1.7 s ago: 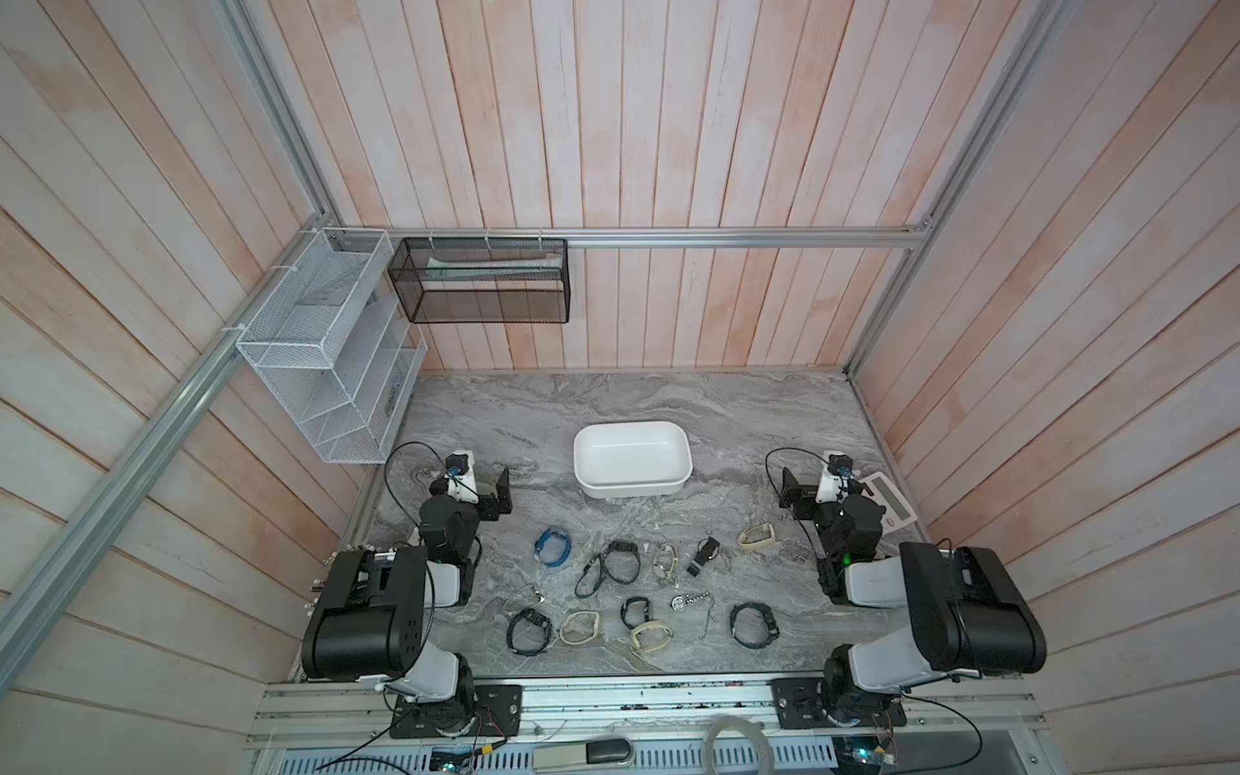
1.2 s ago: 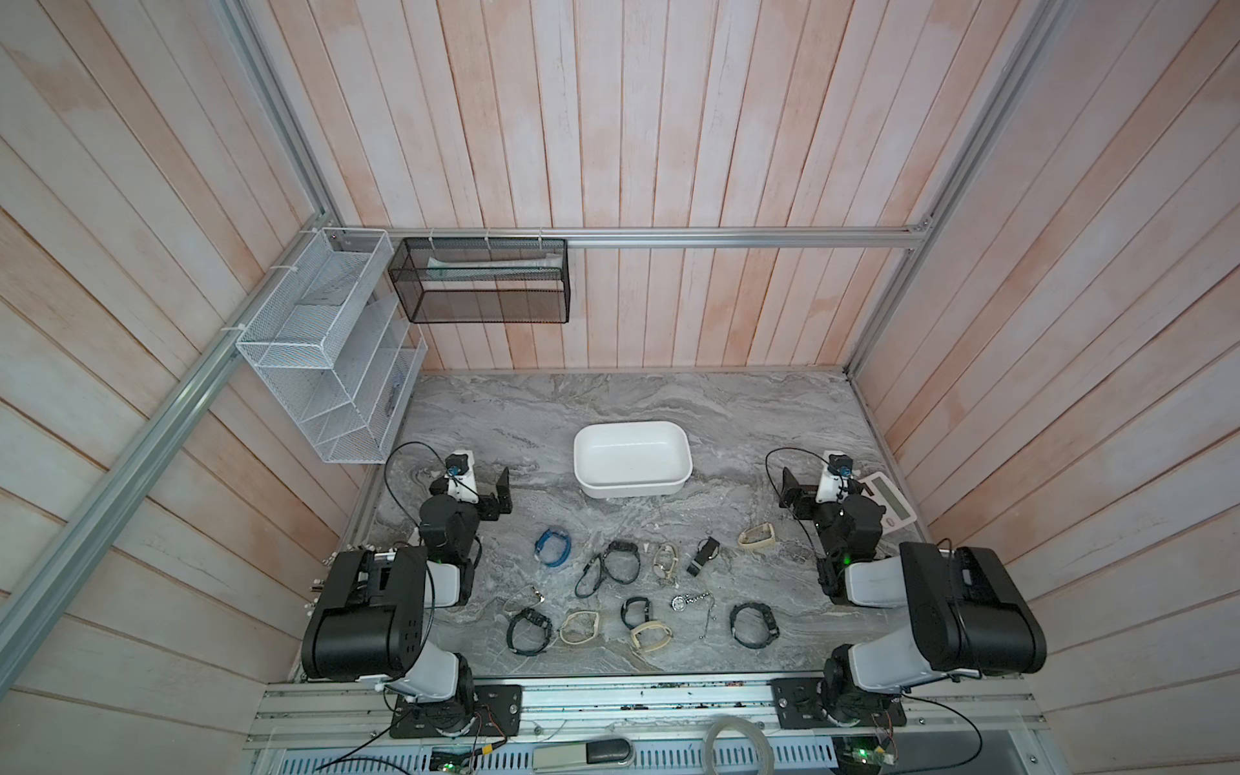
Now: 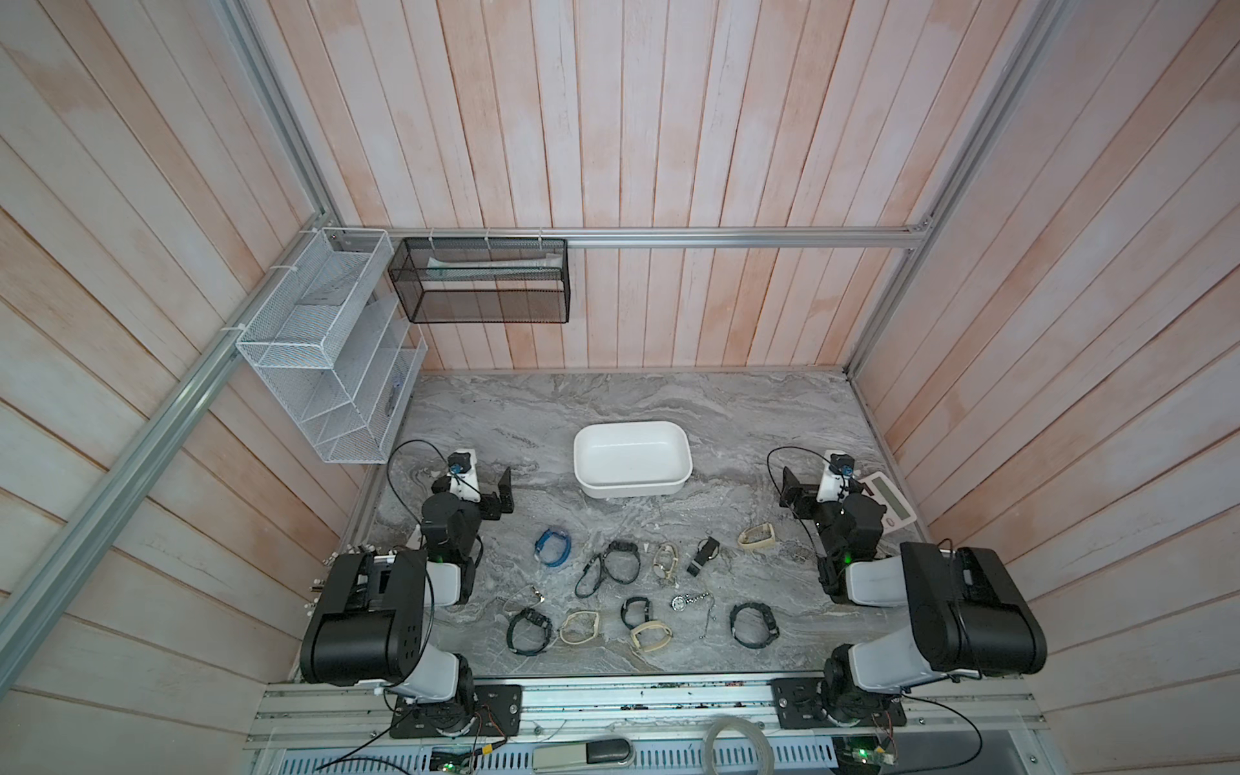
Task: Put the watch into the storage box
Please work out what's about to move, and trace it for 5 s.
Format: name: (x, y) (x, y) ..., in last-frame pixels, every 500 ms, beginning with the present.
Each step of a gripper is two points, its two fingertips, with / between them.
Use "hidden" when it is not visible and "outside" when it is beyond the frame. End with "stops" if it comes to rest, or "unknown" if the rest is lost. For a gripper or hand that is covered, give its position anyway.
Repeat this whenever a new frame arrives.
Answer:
robot's left gripper: (462, 468)/(508, 470) (458, 426)/(499, 415) (509, 433)/(543, 424) (537, 424)/(586, 439) (541, 434)/(588, 452) (548, 438)/(593, 457) (552, 455)/(594, 469) (549, 480)/(588, 488) stops
robot's right gripper: (785, 465)/(830, 465) (818, 435)/(853, 451) (783, 441)/(823, 457) (726, 494)/(757, 499) (722, 518)/(746, 523) (731, 529)/(738, 530) (731, 497)/(733, 497) (687, 421)/(688, 421) (654, 428)/(656, 428) (648, 444)/(649, 444) (639, 447)/(648, 446)

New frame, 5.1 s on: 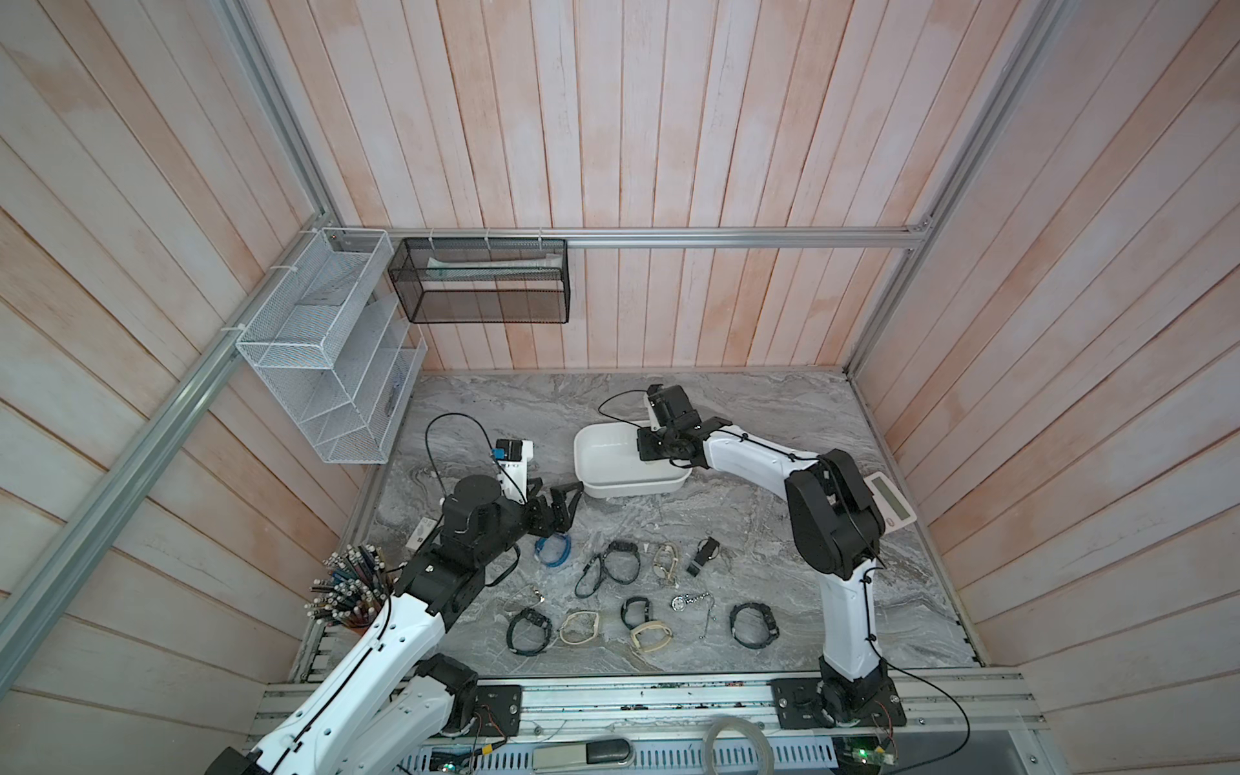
blue watch: (552, 546) (552, 546) (552, 546) (552, 546) (554, 546) (557, 545) (570, 523) (591, 488) (612, 452) (622, 442) (625, 450)
robot's left gripper: (543, 481)/(582, 486) (541, 483)/(579, 485) (536, 516)/(561, 513) (538, 543)/(555, 538) (532, 555)/(547, 549) (542, 551)/(545, 551) (551, 513)/(553, 513) (581, 447)/(583, 446) (601, 435)/(602, 435) (618, 440)/(619, 440) (610, 447)/(622, 448)
robot's right gripper: (636, 441)/(648, 440) (659, 420)/(693, 417) (686, 444)/(721, 443) (686, 440)/(721, 439) (688, 442)/(723, 441) (690, 440)/(725, 439) (695, 438)/(731, 437) (709, 439)/(745, 439) (718, 441)/(755, 441) stops

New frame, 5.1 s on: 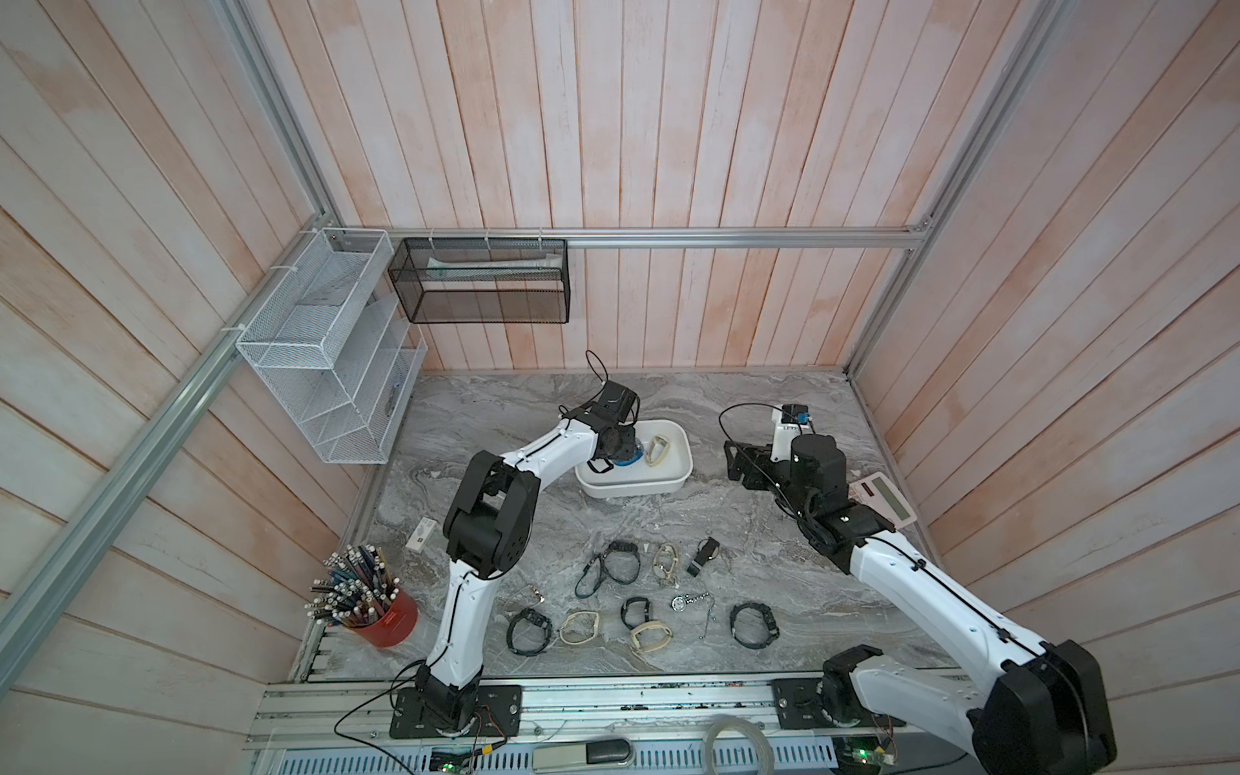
dark green watch: (754, 624) (754, 624) (754, 624) (754, 624) (754, 624) hidden hidden hidden hidden hidden (653, 457)
robot's left gripper: (608, 446)/(628, 447) (599, 422)/(637, 423) (569, 464)/(612, 466) (558, 461)/(602, 463) (554, 468)/(599, 470) (554, 468)/(599, 470) (549, 469)/(595, 471) (540, 484)/(585, 484) (534, 503)/(579, 501) stops
robot's right gripper: (726, 444)/(763, 446) (727, 452)/(763, 455) (703, 500)/(736, 502) (700, 577)/(724, 579) (718, 610)/(737, 614) (724, 615)/(732, 617) (722, 585)/(725, 585) (704, 480)/(707, 480) (681, 435)/(683, 435) (656, 436)/(659, 435) (640, 446)/(643, 445)

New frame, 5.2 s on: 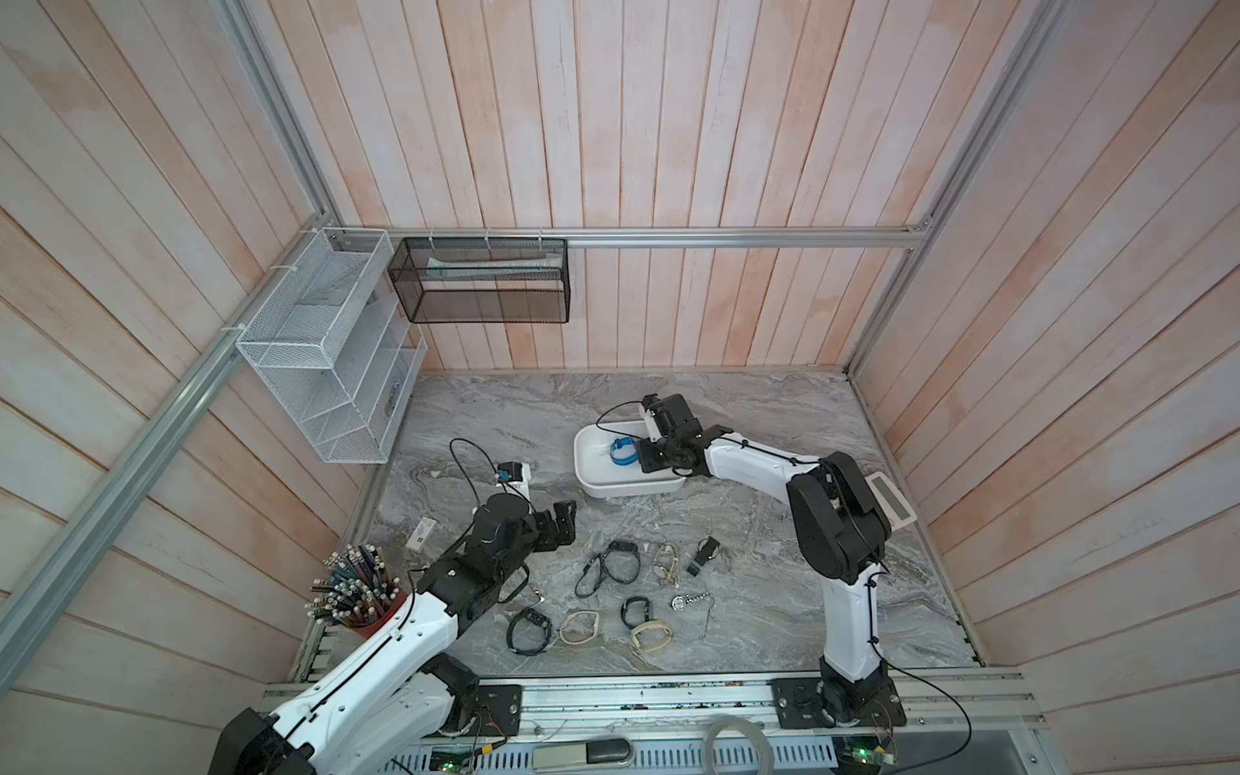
chunky black watch: (529, 632) (529, 632) (529, 632) (529, 632) (529, 632) (529, 632) (529, 632) (533, 629) (551, 616) (570, 602) (578, 596)
robot's left gripper: (529, 509)/(574, 505) (531, 510)/(576, 506) (533, 512)/(576, 507) (525, 539)/(560, 530) (527, 593)/(554, 581) (503, 621)/(526, 606) (508, 629)/(524, 620) (510, 637)/(524, 629) (531, 628)/(544, 622) (564, 592)/(577, 587) (564, 575)/(581, 569)
robot's right gripper: (641, 450)/(643, 450) (634, 427)/(657, 422) (664, 454)/(697, 448) stops

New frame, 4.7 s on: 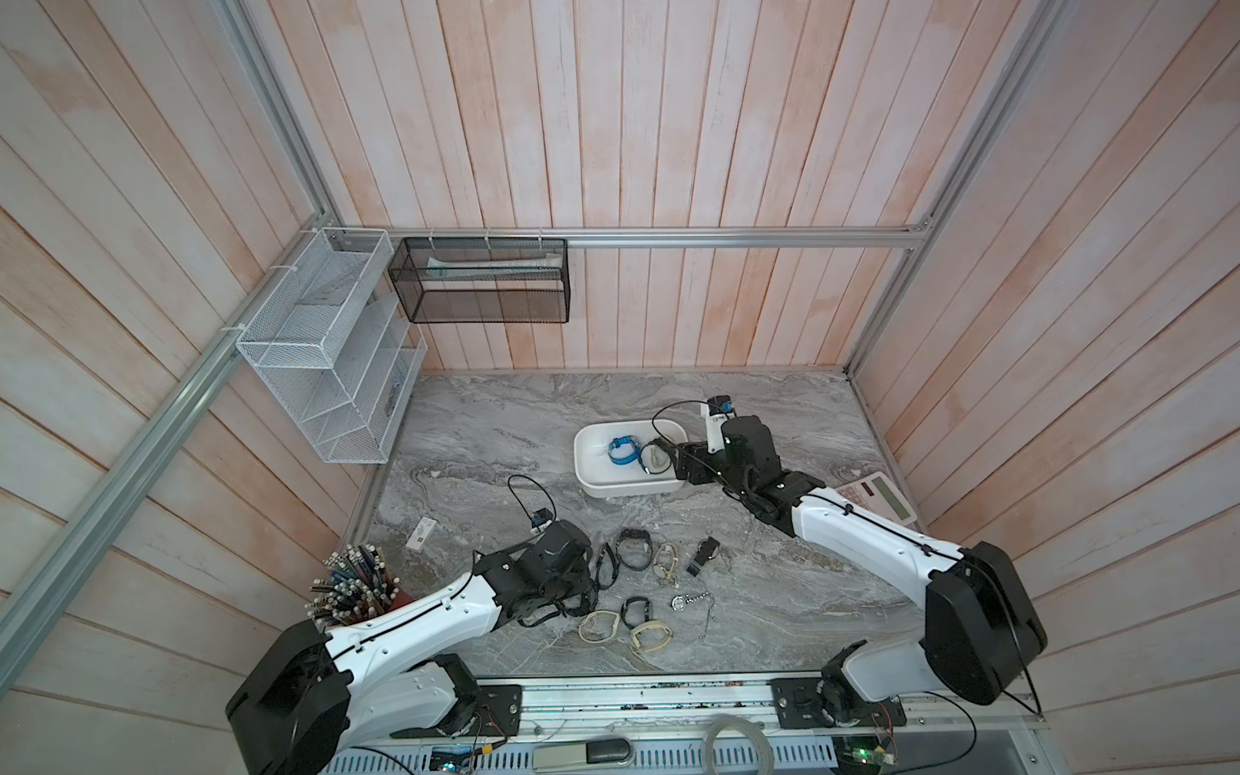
chunky black watch: (577, 597) (578, 596) (579, 594) (580, 592) (582, 589) (592, 543) (604, 462) (612, 446) (603, 465) stops
robot's left gripper: (572, 577)/(586, 572) (560, 578)/(577, 572) (564, 582)/(580, 578) (554, 580)/(574, 575) (558, 592)/(570, 590) (570, 553)/(572, 552) (588, 445)/(591, 445) (595, 441)/(598, 441) (588, 444)/(610, 441) (572, 439)/(610, 434) (539, 475)/(581, 470)
robot's right gripper: (668, 448)/(701, 443) (668, 448)/(702, 443) (671, 447)/(705, 442) (672, 447)/(705, 442) (674, 448)/(707, 443) (677, 447)/(710, 442) (692, 453)/(726, 449) (699, 464)/(733, 461) (700, 467)/(733, 466) (701, 486)/(734, 487) (683, 535)/(711, 538)

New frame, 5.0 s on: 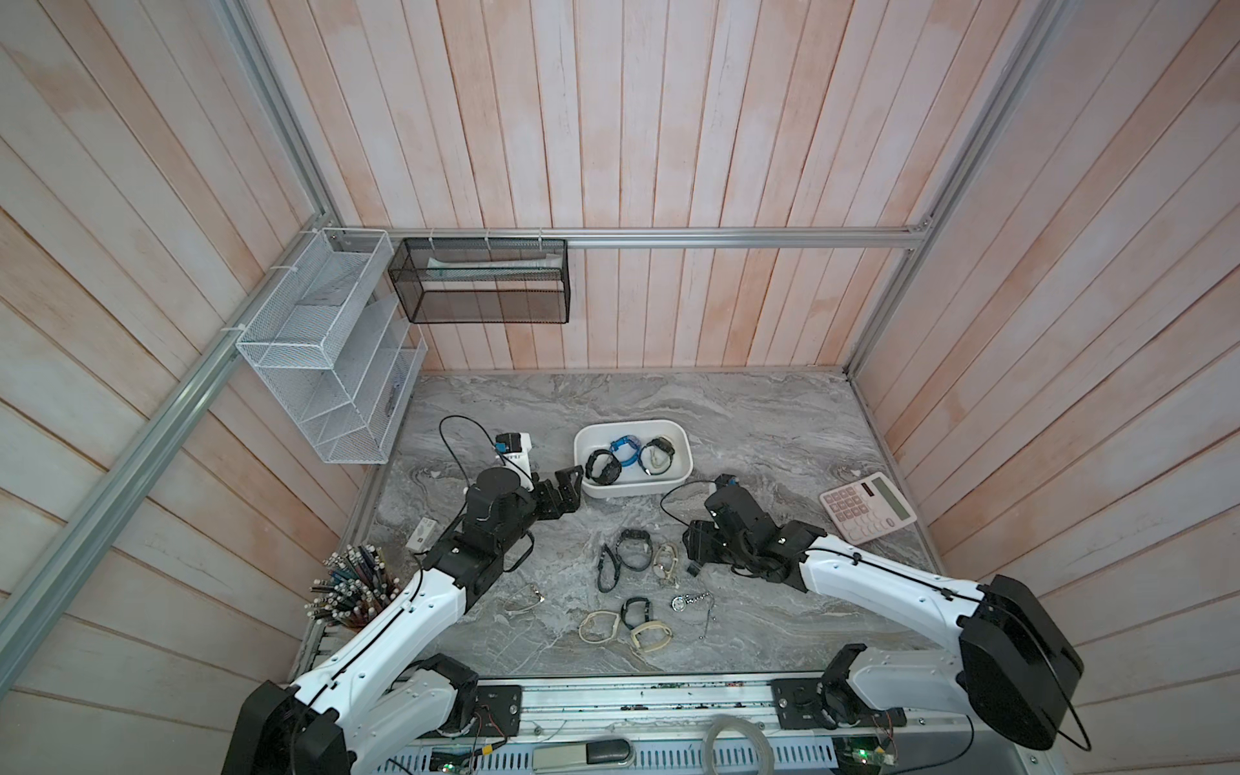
small black watch: (703, 556) (703, 556) hidden hidden hidden hidden hidden hidden hidden hidden (666, 463)
robot's left gripper: (539, 475)/(581, 470) (535, 479)/(577, 475) (535, 482)/(577, 478) (535, 483)/(578, 479) (539, 485)/(581, 481) (537, 485)/(579, 481) (530, 497)/(572, 491) (528, 502)/(570, 494) stops
robot's right gripper: (683, 535)/(711, 538) (689, 548)/(714, 554) (687, 554)/(712, 560) (694, 555)/(709, 558) (702, 555)/(711, 555) (696, 509)/(705, 509) (689, 446)/(698, 445) (670, 447)/(678, 445) (665, 458)/(673, 456) (660, 451)/(675, 447) (670, 451)/(702, 443)

